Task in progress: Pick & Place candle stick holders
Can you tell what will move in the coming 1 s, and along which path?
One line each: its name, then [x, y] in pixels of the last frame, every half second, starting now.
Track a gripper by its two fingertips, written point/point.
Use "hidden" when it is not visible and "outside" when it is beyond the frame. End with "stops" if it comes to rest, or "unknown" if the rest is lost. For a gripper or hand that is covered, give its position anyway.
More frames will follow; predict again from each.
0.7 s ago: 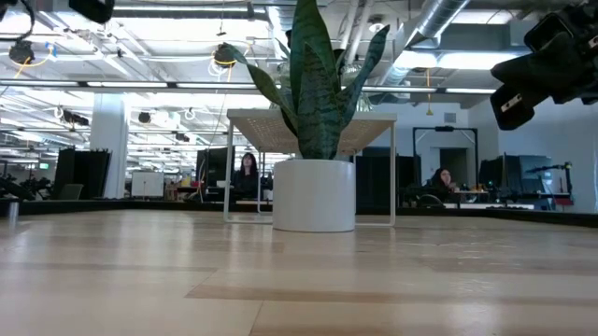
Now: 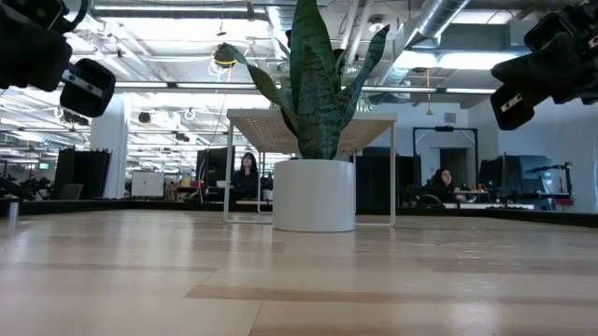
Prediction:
robot's left gripper: [55, 28]/[54, 27] [53, 60]/[52, 59] [49, 89]/[48, 88]

